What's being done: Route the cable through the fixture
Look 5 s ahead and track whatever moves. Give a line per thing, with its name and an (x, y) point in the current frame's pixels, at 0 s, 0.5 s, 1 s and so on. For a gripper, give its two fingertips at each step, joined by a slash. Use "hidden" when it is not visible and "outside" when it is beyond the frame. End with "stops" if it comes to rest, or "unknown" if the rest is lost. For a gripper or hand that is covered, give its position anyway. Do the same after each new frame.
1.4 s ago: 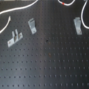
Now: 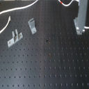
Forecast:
white cable with red tape: (81, 7) (79, 10) (79, 14) (77, 15) (75, 16) (74, 15) (74, 16) (73, 17) (73, 20) (72, 23) (71, 25)
robot gripper: (82, 6)/(84, 4) (82, 12)/(83, 10) (83, 21)/(84, 20) (80, 22)/(81, 21) (76, 21)/(78, 20) (75, 20)/(76, 19) (74, 20)/(75, 19) (72, 22)/(73, 21) (72, 26)/(73, 25) (70, 28)/(72, 26) (68, 28)/(70, 27)

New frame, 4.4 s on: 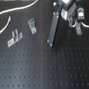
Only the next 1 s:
white cable with red tape: (72, 22) (71, 24) (69, 26)
robot gripper: (71, 28)/(72, 26) (68, 28)/(70, 27) (66, 28)/(68, 27)

